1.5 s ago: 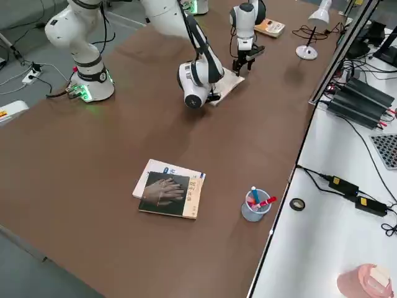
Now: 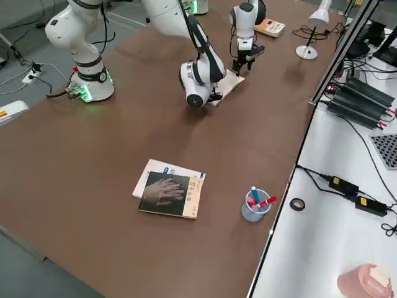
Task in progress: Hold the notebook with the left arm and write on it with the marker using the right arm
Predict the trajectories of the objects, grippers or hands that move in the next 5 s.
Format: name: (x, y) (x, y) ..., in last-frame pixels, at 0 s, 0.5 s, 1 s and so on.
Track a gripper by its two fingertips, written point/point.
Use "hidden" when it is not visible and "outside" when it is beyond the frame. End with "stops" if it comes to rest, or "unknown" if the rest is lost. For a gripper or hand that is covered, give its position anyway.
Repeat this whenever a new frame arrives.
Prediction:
blue and white marker: hidden hidden hidden hidden (198, 95) (198, 110) (198, 125) (197, 135) (192, 138) (192, 142) (192, 143)
left gripper: (208, 87)/(205, 84) (205, 85)/(203, 82) (202, 83)/(201, 80) (196, 85)/(197, 82) (189, 96)/(192, 93) (190, 110)/(192, 107) (190, 125)/(193, 122) (189, 135)/(191, 132) (185, 138)/(188, 135) (184, 142)/(187, 137) (192, 134)/(195, 128)
right gripper: (237, 76)/(249, 70) (238, 76)/(250, 70) (238, 75)/(251, 69) (240, 73)/(252, 67) (246, 66)/(257, 60) (254, 54)/(264, 48) (262, 41)/(272, 36) (270, 30)/(279, 24) (277, 20)/(285, 14) (283, 10)/(291, 4) outside

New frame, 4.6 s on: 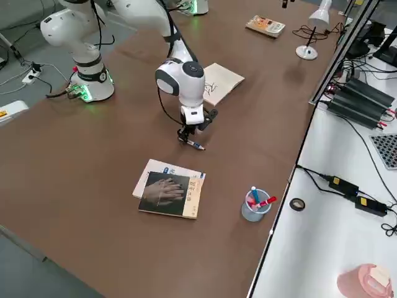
left gripper: (184, 143)/(187, 137) (194, 131)/(197, 125) (204, 118)/(208, 111) (216, 95)/(222, 85) (217, 69)/(225, 59) (213, 45)/(223, 36) (214, 41)/(225, 32) (215, 37)/(228, 28) (216, 37)/(229, 28) (217, 37)/(230, 27) (218, 37)/(232, 25)

